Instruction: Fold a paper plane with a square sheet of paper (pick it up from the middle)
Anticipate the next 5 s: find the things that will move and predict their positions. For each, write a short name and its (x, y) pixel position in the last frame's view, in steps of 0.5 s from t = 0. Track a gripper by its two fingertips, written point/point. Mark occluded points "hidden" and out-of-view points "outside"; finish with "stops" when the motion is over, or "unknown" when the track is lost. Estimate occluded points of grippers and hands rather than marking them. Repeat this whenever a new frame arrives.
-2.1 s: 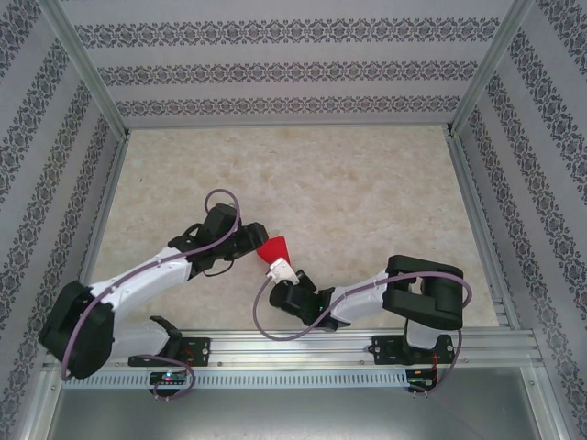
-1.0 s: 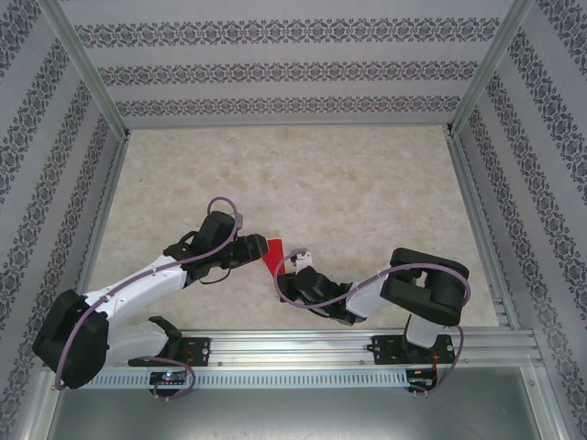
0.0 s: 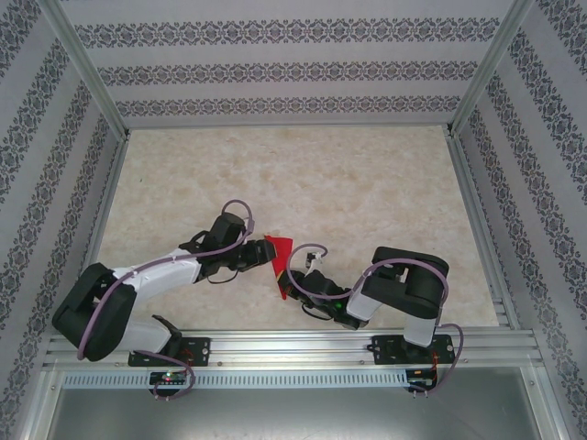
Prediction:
red folded paper: (281, 259) (284, 259) (285, 260) (287, 261) (290, 261) (290, 261) (294, 259) (297, 257) (289, 256) (282, 256) (276, 257)
robot's left gripper: (262, 260)/(275, 255) (277, 253)/(289, 249) (282, 258)/(294, 255) (283, 257)/(296, 254) (281, 251)/(296, 249) (286, 261)/(300, 258) (288, 259)/(303, 257) (287, 246)/(302, 244) (278, 250)/(295, 248) (268, 245)/(288, 237) (261, 258)/(277, 251)
robot's right gripper: (279, 277)/(279, 277) (281, 276)/(281, 276) (282, 276)/(284, 278) (286, 280)/(286, 280) (292, 281)/(293, 281) (292, 280)/(293, 281) (290, 279)/(294, 281) (304, 279)/(304, 279) (295, 276)/(295, 276) (286, 276)/(286, 276) (281, 275)/(281, 275)

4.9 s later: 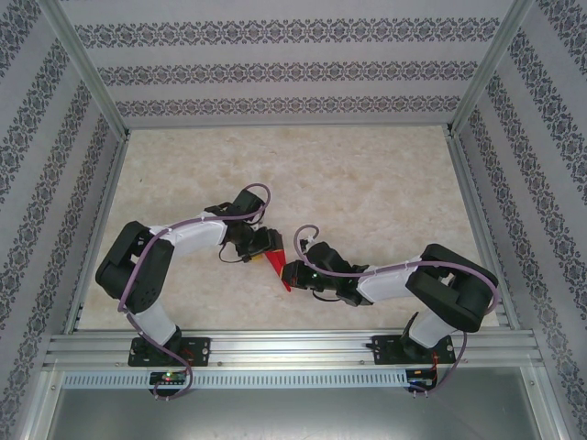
red folded paper: (277, 257) (273, 259) (273, 258) (273, 257) (273, 257) (273, 257) (272, 259) (267, 260) stops
robot's left gripper: (262, 257)/(279, 250) (260, 259)/(272, 253) (263, 256)/(263, 256) (260, 256)/(260, 256) (260, 255)/(260, 255) (260, 255)/(260, 254) (260, 255)/(260, 254) (250, 253)/(263, 247) (235, 245)/(254, 235) (241, 256)/(253, 251) (250, 256)/(260, 250)
robot's right gripper: (281, 274)/(281, 274) (278, 279)/(278, 279) (280, 281)/(280, 281) (274, 278)/(286, 270) (259, 287)/(270, 275) (266, 282)/(274, 274) (272, 279)/(274, 277) (273, 281)/(273, 281) (270, 280)/(270, 280) (267, 281)/(267, 281) (265, 281)/(265, 281)

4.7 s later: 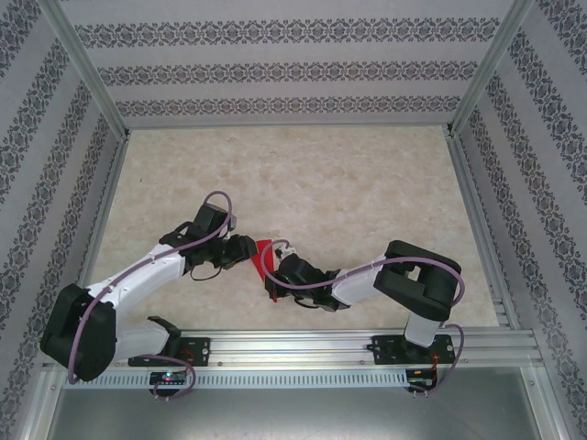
robot's left gripper: (245, 258)/(255, 253) (255, 254)/(264, 249) (260, 257)/(270, 252) stops
robot's right gripper: (266, 282)/(266, 282) (266, 280)/(266, 280) (266, 279)/(267, 279) (266, 279)/(267, 279) (266, 278)/(272, 280) (270, 281)/(278, 282) (268, 279)/(272, 280) (269, 279)/(273, 280) (264, 278)/(269, 279) stops

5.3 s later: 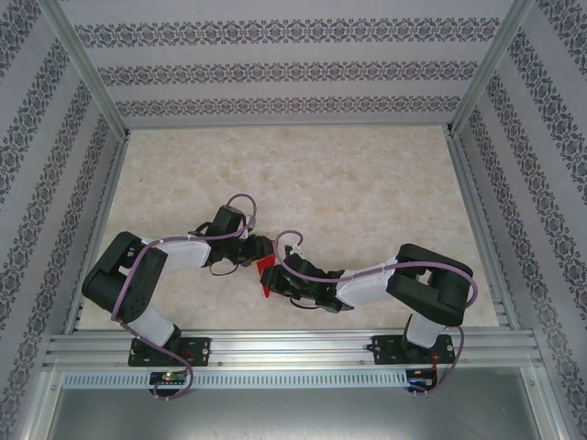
robot's right gripper: (262, 278)/(267, 280) (266, 286)/(267, 286) (265, 288)/(267, 289) (265, 293)/(269, 294) (266, 293)/(271, 294) (263, 289)/(269, 290) (265, 292)/(265, 292) (261, 295)/(261, 295) (262, 282)/(265, 283) (254, 281)/(254, 281) (250, 286)/(250, 286)

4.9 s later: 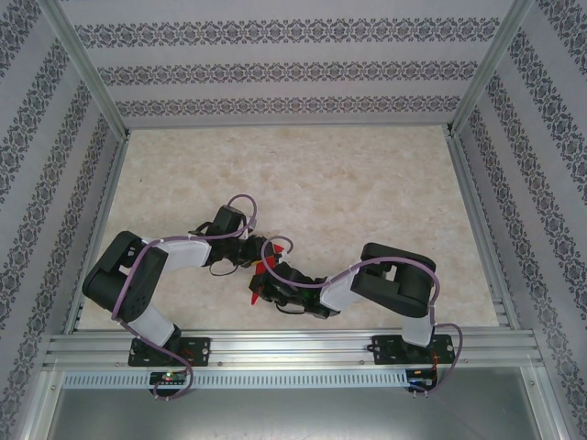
robot's left gripper: (264, 259)/(273, 254) (264, 259)/(273, 254) (264, 259)/(273, 254) (265, 260)/(274, 255) (264, 261)/(273, 255) (265, 259)/(275, 252) (269, 255)/(279, 248) (269, 243)/(280, 236) (268, 227)/(280, 222) (271, 245)/(280, 241) (270, 246)/(279, 243)
robot's right gripper: (250, 286)/(250, 286) (247, 293)/(247, 294) (248, 295)/(249, 295) (252, 297)/(252, 297) (268, 297)/(268, 297) (269, 297)/(269, 298) (272, 297)/(272, 297) stops

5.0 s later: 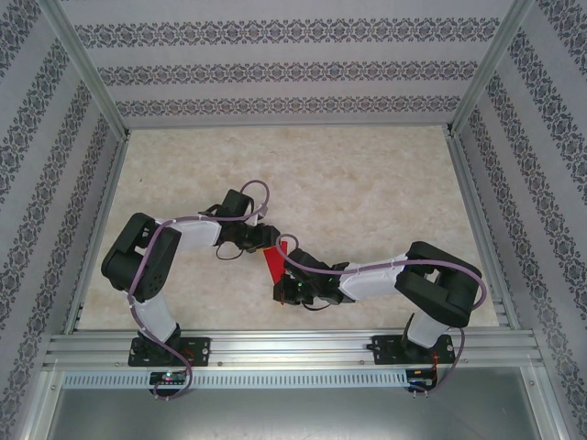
robot's left gripper: (270, 246)/(279, 243) (262, 234)/(272, 230) (265, 225)/(272, 223) (271, 257)/(278, 255) (271, 259)/(278, 258) (271, 259)/(278, 258) (271, 260)/(278, 258) stops
robot's right gripper: (276, 298)/(276, 298) (276, 298)/(277, 298) (281, 296)/(281, 296) (282, 295)/(282, 295) (278, 279)/(279, 279) (272, 278)/(272, 278) (273, 277)/(273, 277) (277, 289)/(278, 289) (281, 301)/(281, 301) (288, 315)/(288, 315) (288, 282)/(289, 282)

